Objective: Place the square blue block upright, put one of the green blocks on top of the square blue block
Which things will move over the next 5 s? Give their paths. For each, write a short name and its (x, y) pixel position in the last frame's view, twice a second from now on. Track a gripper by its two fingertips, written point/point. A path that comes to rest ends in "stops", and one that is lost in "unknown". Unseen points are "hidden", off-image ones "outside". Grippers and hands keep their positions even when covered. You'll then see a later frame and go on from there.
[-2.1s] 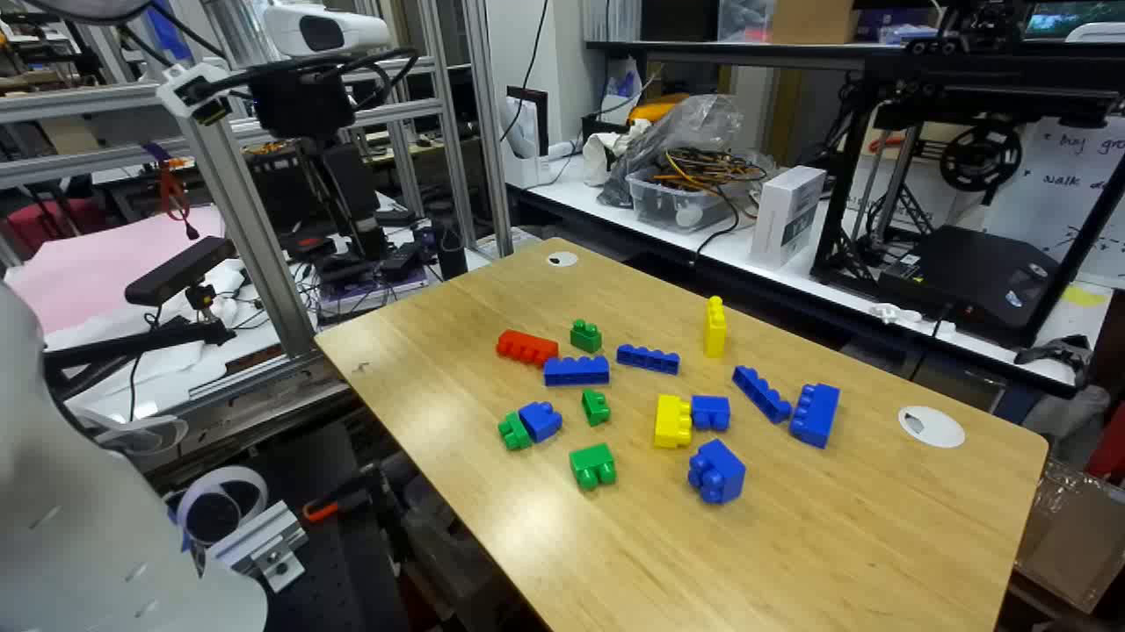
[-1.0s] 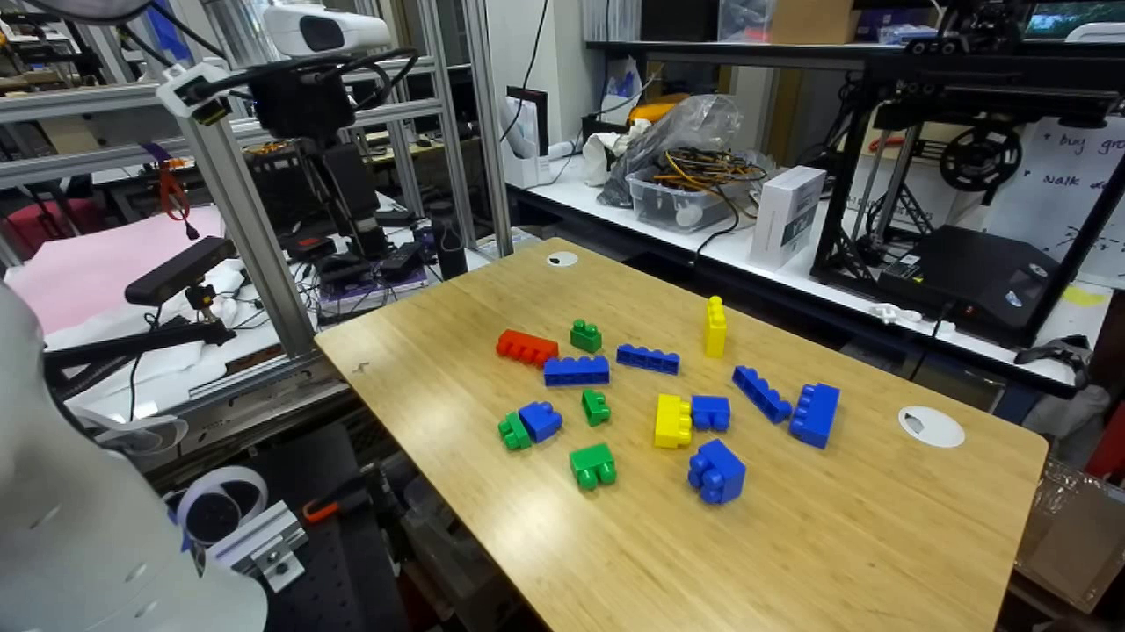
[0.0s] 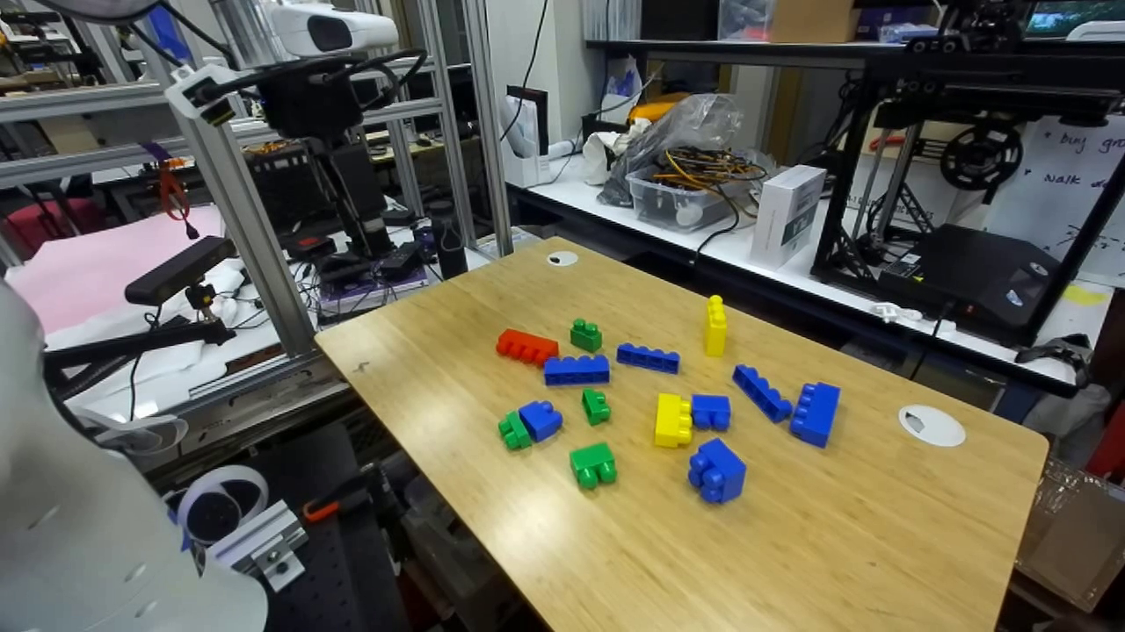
gripper: (386, 250)/(360, 233) (449, 231)/(421, 210) (527, 245)/(495, 219) (584, 278)/(548, 249) (584, 277)/(548, 247) (613, 269)/(576, 235) (649, 320)/(609, 282) (691, 382)/(650, 344) (713, 417)/(670, 380) stops

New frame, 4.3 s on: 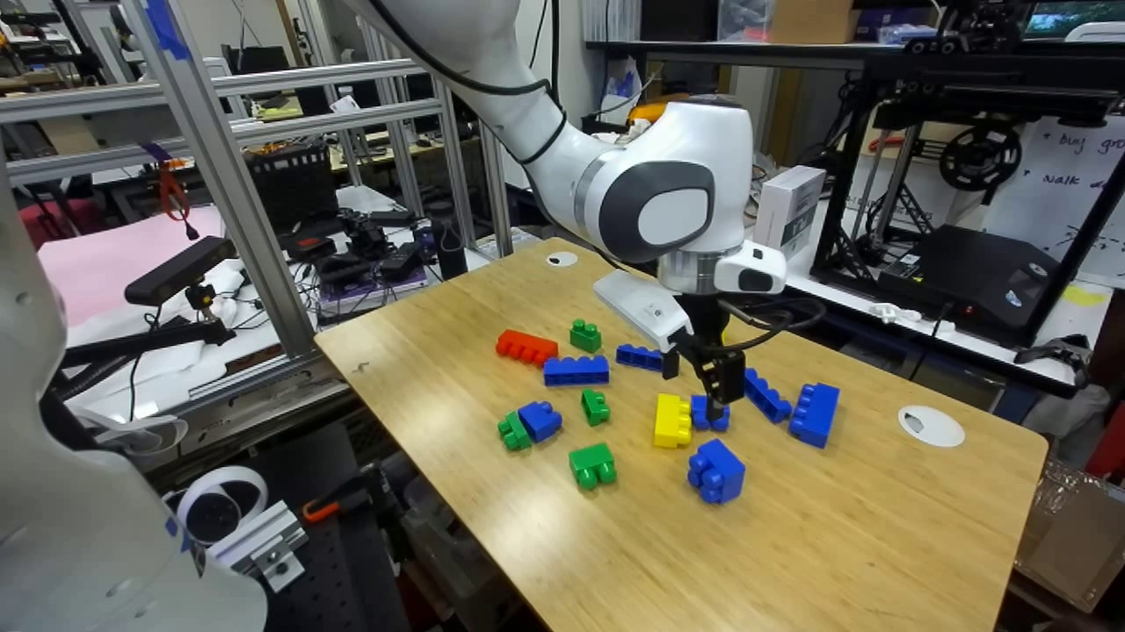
gripper: (715, 416)/(673, 379) (715, 416)/(673, 379) (717, 415)/(674, 378) (719, 450)/(678, 412) (729, 461)/(688, 422) (722, 468)/(682, 427) (719, 473)/(679, 434) (735, 472)/(694, 434) (742, 478)/(699, 440) (745, 482)/(702, 444) (743, 484)/(712, 455)

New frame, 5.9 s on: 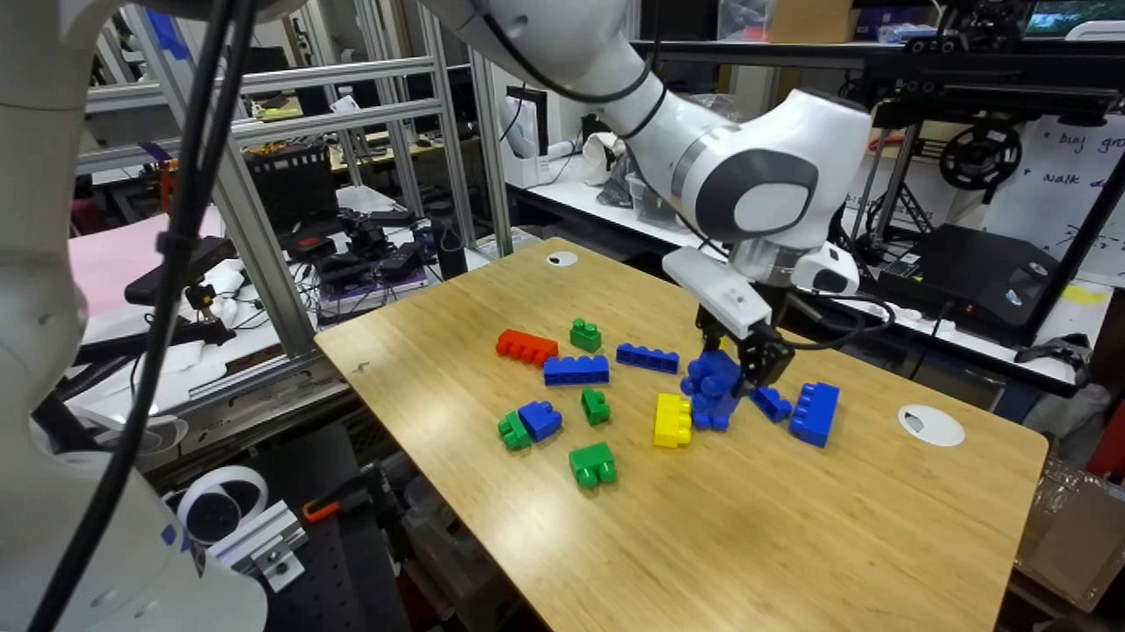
square blue block: (714, 381) (693, 352) (695, 358) (702, 373) (703, 406) (690, 434) (661, 439) (656, 441) (652, 443) (655, 448) (666, 460)
gripper: (740, 397)/(710, 366) (711, 362)/(692, 327) (694, 376)/(692, 343) (701, 389)/(709, 358) (709, 432)/(718, 401) (691, 459)/(702, 428) (662, 462)/(672, 432) (652, 466)/(661, 435) (653, 468)/(662, 435) (654, 470)/(663, 437) (658, 483)/(670, 437)

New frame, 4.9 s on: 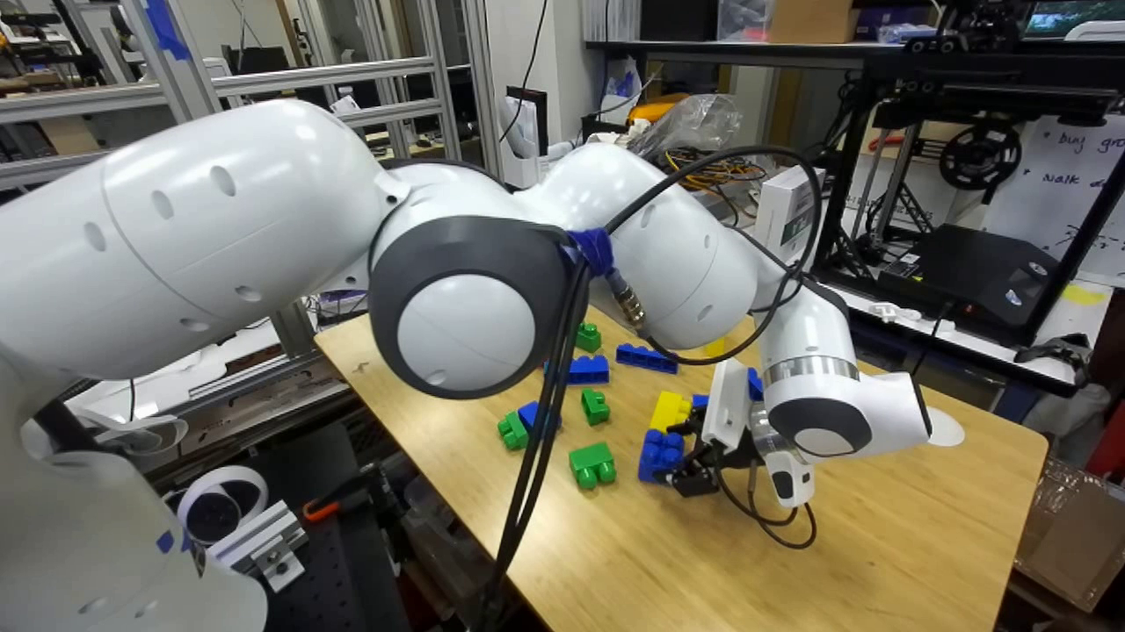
gripper: (657, 480)/(668, 439) (671, 483)/(681, 436) (737, 421)/(728, 372) (723, 365)/(691, 323) (663, 374)/(612, 338) (654, 382)/(586, 358) (654, 380)/(586, 358) (620, 379)/(562, 364) (596, 384)/(541, 382) (597, 403)/(543, 409) (612, 413)/(558, 424)

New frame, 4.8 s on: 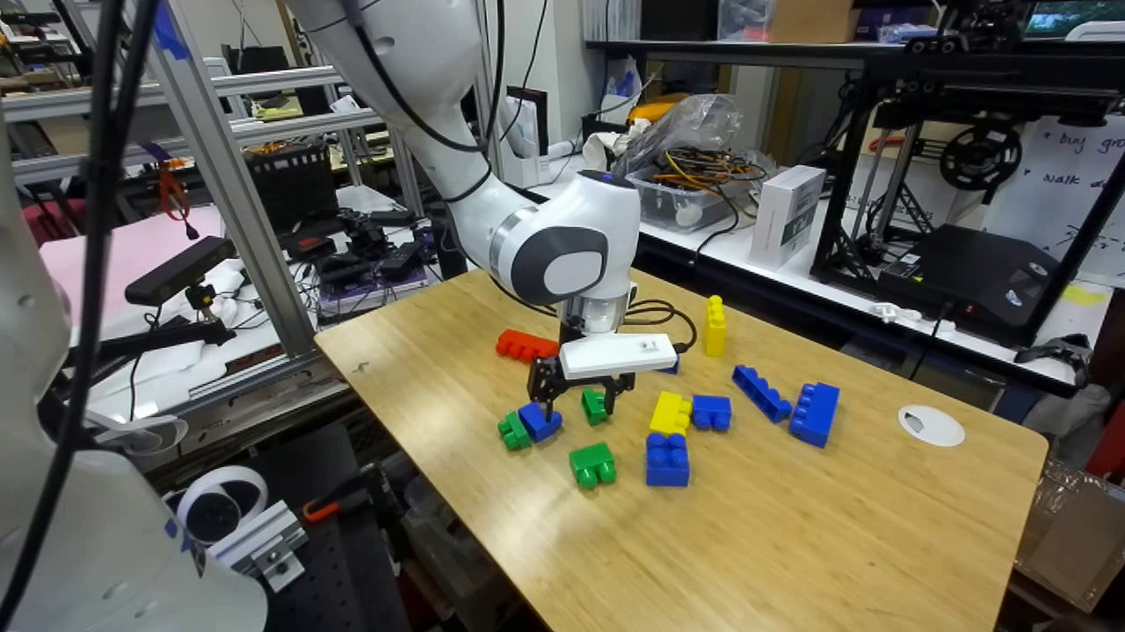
gripper: (606, 410)/(552, 419) (612, 426)/(559, 436) (614, 433)/(561, 443) (613, 433)/(560, 443) (613, 433)/(560, 443) (613, 433)/(560, 443) (613, 434)/(560, 444) (612, 438)/(561, 451) (615, 440)/(564, 455) (619, 451)/(570, 468) (623, 467)/(572, 485)

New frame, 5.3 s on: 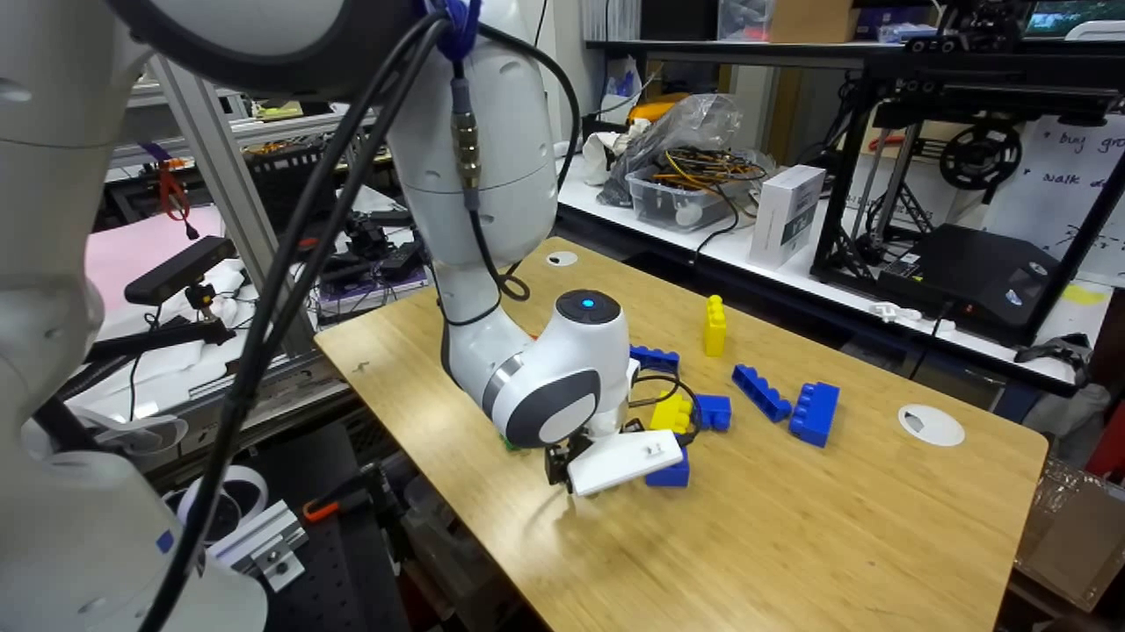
green two-stud block: (596, 470) (598, 469) (601, 467) (603, 465) (610, 458) (623, 414) (634, 413) (647, 407) (662, 388) (668, 392) (668, 406)
gripper: (623, 468)/(572, 487) (621, 463)/(571, 485) (622, 444)/(575, 468) (617, 446)/(583, 464) (623, 447)/(588, 466) (637, 393)/(602, 414) (639, 398)/(604, 419) (678, 388)/(644, 407) (686, 381)/(647, 392) (691, 381)/(650, 387) (689, 400)/(648, 402)

